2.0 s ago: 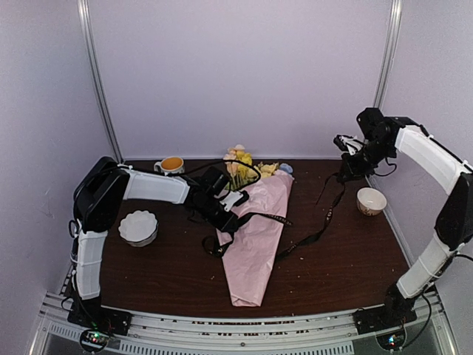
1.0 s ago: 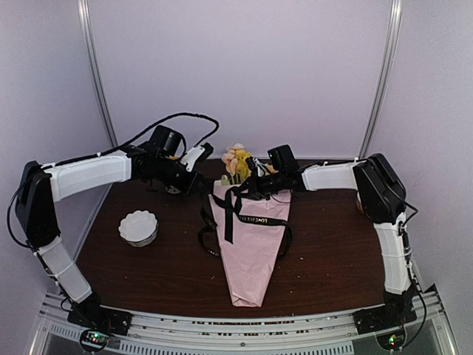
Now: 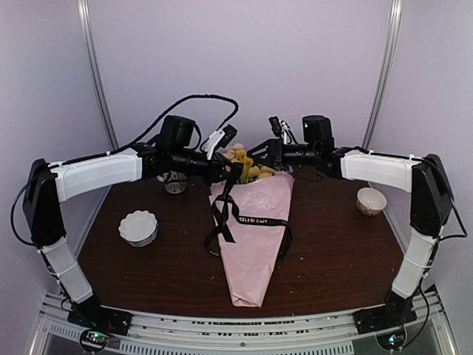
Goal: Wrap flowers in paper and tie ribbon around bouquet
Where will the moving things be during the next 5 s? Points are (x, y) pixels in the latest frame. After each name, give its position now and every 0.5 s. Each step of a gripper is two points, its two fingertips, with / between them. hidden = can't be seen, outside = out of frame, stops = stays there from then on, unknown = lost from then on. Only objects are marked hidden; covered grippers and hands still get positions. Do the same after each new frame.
black printed ribbon: (241, 219) (241, 219) (241, 219) (243, 220) (245, 220) (245, 220) (245, 221) (242, 220) (239, 219) (238, 223) (237, 229)
robot's left gripper: (241, 173)/(241, 173) (242, 177)/(242, 177) (242, 182)/(242, 182) (231, 180)/(237, 190) (209, 195)/(217, 202) (215, 198)/(221, 204) (218, 203)/(218, 203) (217, 176)/(217, 176) (218, 162)/(218, 162) (220, 165)/(220, 165) (217, 171)/(217, 171)
robot's right gripper: (248, 155)/(254, 159) (255, 183)/(261, 173) (238, 186)/(242, 178) (254, 171)/(254, 171) (259, 171)/(259, 171) (258, 177)/(258, 177) (256, 182)/(256, 182) (251, 187)/(251, 187) (250, 212)/(250, 212) (251, 239)/(254, 239) (257, 224)/(262, 224)

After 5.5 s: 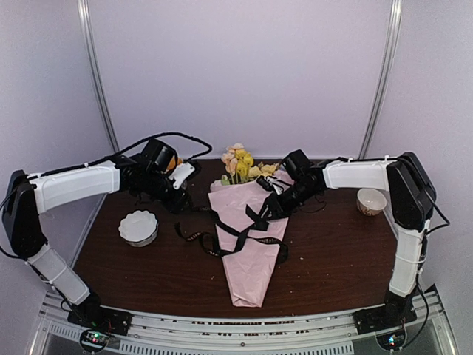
robot's left gripper: (183, 199)/(192, 207) (221, 206)/(225, 227) (240, 223)/(241, 244) (239, 231)/(240, 242) (237, 238)/(237, 239) (239, 234)/(239, 234) (245, 230)/(246, 245) (252, 240)/(252, 250) (254, 241)/(254, 241) (255, 229)/(255, 229) (250, 220)/(250, 220)
robot's right gripper: (259, 219)/(265, 218) (262, 211)/(270, 211) (258, 217)/(266, 217) (255, 222)/(263, 222) (254, 227)/(260, 227) (256, 232)/(256, 232) (256, 237)/(256, 237) (257, 240)/(257, 240) (258, 244)/(258, 244) (258, 256)/(259, 256) (263, 260)/(265, 260)

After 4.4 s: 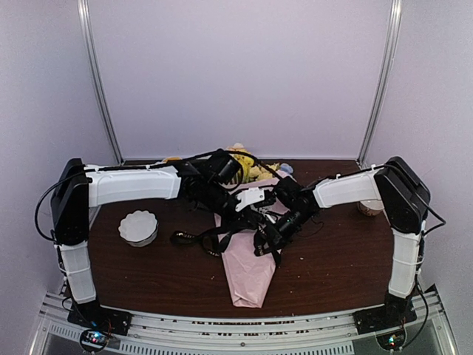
robot's left gripper: (256, 228)/(256, 228) (250, 220)/(250, 220) (248, 222)/(248, 222) (247, 224)/(247, 224) (246, 223)/(246, 223) (245, 224)/(245, 224) (245, 224)/(245, 224) (221, 204)/(234, 223) (165, 236)/(185, 251) (175, 244)/(175, 244) (158, 229)/(158, 229)
robot's right gripper: (256, 254)/(257, 254) (262, 261)/(265, 261) (272, 233)/(277, 233) (268, 233)/(272, 232) (252, 236)/(257, 234) (253, 233)/(260, 229) (249, 229)/(250, 229) (252, 232)/(252, 232) (249, 235)/(249, 235) (251, 237)/(252, 237) (281, 239)/(281, 239)

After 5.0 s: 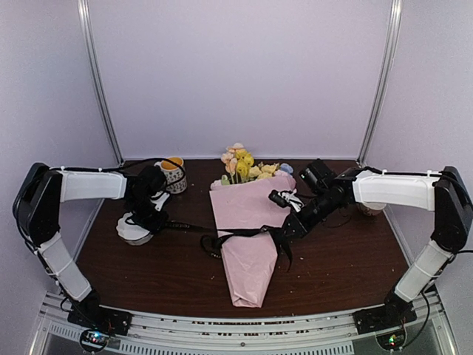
black printed ribbon: (237, 233) (245, 235) (251, 236) (255, 241) (258, 246) (254, 241) stops
robot's left gripper: (159, 230)/(159, 230) (149, 221)/(149, 221) (145, 224)/(145, 224) (139, 223)/(139, 223) (166, 217)/(175, 225) (244, 160)/(251, 186) (269, 181)/(271, 186) (271, 179)/(271, 179) stops
robot's right gripper: (279, 238)/(279, 238) (310, 219)/(310, 219) (343, 212)/(343, 212) (364, 214)/(364, 214) (331, 195)/(331, 195) (278, 147)/(278, 147) (272, 145)/(272, 145) (271, 169)/(278, 158) (281, 211)/(284, 188) (262, 199)/(268, 193) (256, 203)/(261, 198)

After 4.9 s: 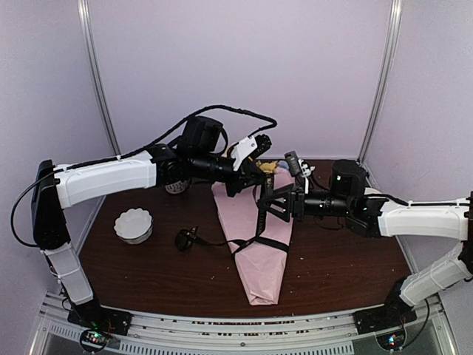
flower bouquet in pink paper: (256, 217) (256, 217) (256, 217) (256, 217) (256, 217) (256, 217) (256, 217) (256, 217) (256, 217) (256, 214) (255, 199)
black printed ribbon: (251, 238) (253, 241) (251, 246) (254, 243) (257, 239) (257, 233) (255, 229) (253, 226) (251, 222) (251, 222) (256, 228)
robot's left gripper: (268, 180)/(268, 180) (262, 180)/(266, 190) (197, 204)/(207, 215) (176, 238)/(192, 248) (182, 242)/(182, 242) (167, 234)/(167, 234) (174, 216)/(174, 216) (184, 204)/(184, 204) (213, 190)/(213, 190) (212, 189)/(212, 189) (129, 225)/(129, 225)
robot's right gripper: (258, 203)/(263, 198) (254, 201)/(254, 201) (264, 203)/(264, 203) (268, 189)/(268, 189) (304, 162)/(304, 162) (321, 163)/(321, 163) (307, 164)/(307, 164) (277, 154)/(277, 154) (253, 146)/(253, 146) (259, 143)/(259, 143) (379, 207)/(379, 207)

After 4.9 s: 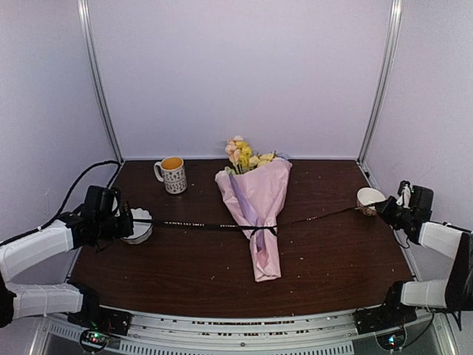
black printed ribbon: (256, 228) (256, 233) (254, 238) (252, 242) (252, 238) (252, 231) (252, 226) (255, 232) (258, 238) (259, 244) (259, 245)
robot's left gripper: (130, 224)/(130, 224) (112, 227)/(112, 227) (109, 232)/(109, 232) (119, 219)/(119, 219) (198, 155)/(198, 155) (228, 124)/(228, 124) (234, 118)/(234, 118) (229, 115)/(229, 115) (193, 170)/(193, 170) (194, 229)/(210, 244) (229, 221)/(240, 244)
robot's right gripper: (377, 204)/(377, 204) (394, 222)/(394, 222) (396, 229)/(396, 229) (385, 205)/(385, 205) (323, 224)/(328, 224) (281, 232)/(296, 209) (239, 218)/(244, 202) (234, 216)/(234, 216) (239, 229)/(239, 229) (244, 232)/(244, 232) (245, 230)/(245, 230)

